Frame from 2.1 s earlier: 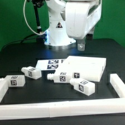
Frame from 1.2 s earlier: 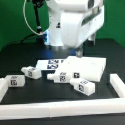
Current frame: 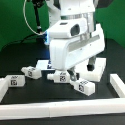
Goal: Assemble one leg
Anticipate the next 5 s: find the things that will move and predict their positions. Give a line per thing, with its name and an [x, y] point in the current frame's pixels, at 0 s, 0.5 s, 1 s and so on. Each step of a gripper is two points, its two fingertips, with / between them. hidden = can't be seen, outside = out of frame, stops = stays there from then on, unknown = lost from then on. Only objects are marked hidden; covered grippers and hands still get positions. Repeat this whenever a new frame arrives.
white table leg with tags: [83, 86] [83, 86] [83, 86] [78, 84] [72, 82] [67, 78] [62, 66] [58, 61] [47, 56] [45, 62] [44, 65]
gripper: [76, 80]/[89, 72] [78, 91]/[91, 82] [77, 93]/[90, 83] [77, 95]/[89, 86] [80, 92]/[85, 88] [66, 80]/[72, 76] [63, 69]/[69, 66] [59, 63]/[65, 61] [47, 58]/[54, 56] [44, 62]/[50, 60] [43, 68]/[49, 66]

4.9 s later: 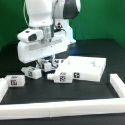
white table leg with tags: [44, 65] [43, 67] stops
white table leg with tags: [61, 77] [61, 77] [61, 77] [61, 77] [61, 77] [61, 77] [60, 77] [56, 79] [56, 79] [56, 79] [50, 81]
gripper: [43, 68]/[49, 66] [40, 69]/[52, 65] [46, 64]/[59, 59] [47, 67]/[59, 61] [46, 76]/[56, 70] [49, 77]/[59, 71] [50, 79]/[61, 73] [44, 80]/[56, 74] [44, 76]/[55, 71] [49, 78]/[59, 73] [46, 82]/[57, 76]

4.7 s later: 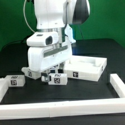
white table leg with tags: [56, 79] [47, 82] [38, 85] [30, 88] [28, 89] stops
gripper: [49, 81]/[59, 75] [47, 82]/[56, 77] [47, 81]/[52, 78] [22, 88]/[27, 85] [21, 88]/[27, 85] [24, 78]/[40, 74] [46, 71]/[63, 67] [48, 69]/[66, 66] [54, 65]/[73, 62] [57, 62]/[75, 60] [59, 54]/[76, 53]

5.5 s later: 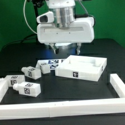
white square tabletop: [82, 68] [82, 68] [82, 68] [85, 68] [81, 70] [78, 71] [82, 77] [90, 88] [92, 90] [92, 91] [93, 91]
gripper: [59, 54]/[75, 54] [58, 60]/[74, 61] [59, 67]/[74, 68] [64, 67]/[69, 68] [60, 69]/[62, 69] [56, 73]/[57, 73] [56, 79]/[58, 79] [63, 90]/[65, 90] [63, 93]/[64, 93] [63, 95]/[65, 95] [63, 95]/[65, 95]

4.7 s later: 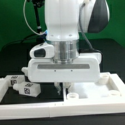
gripper: [63, 95]/[65, 95] [62, 95]/[66, 95] [55, 82]/[75, 81] [54, 83]/[76, 82] [48, 73]/[70, 72] [49, 73]/[70, 71] [51, 66]/[71, 65] [45, 63]/[63, 62] [39, 57]/[57, 56] [39, 61]/[56, 58] [38, 62]/[55, 59]

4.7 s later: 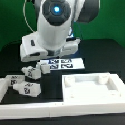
white table leg with tags: [44, 67] [44, 67] [44, 67] [49, 63] [56, 58] [63, 53] [69, 53] [81, 47] [88, 54] [97, 63] [106, 71]
gripper: [39, 61]/[56, 58] [39, 63]/[55, 61] [39, 64]/[55, 62] [39, 67]/[55, 65] [43, 67]/[50, 66] [58, 53]/[66, 52] [58, 53]/[66, 52] [75, 42]/[86, 41] [85, 51]/[96, 50] [94, 57]/[105, 56] [101, 65]/[112, 64]

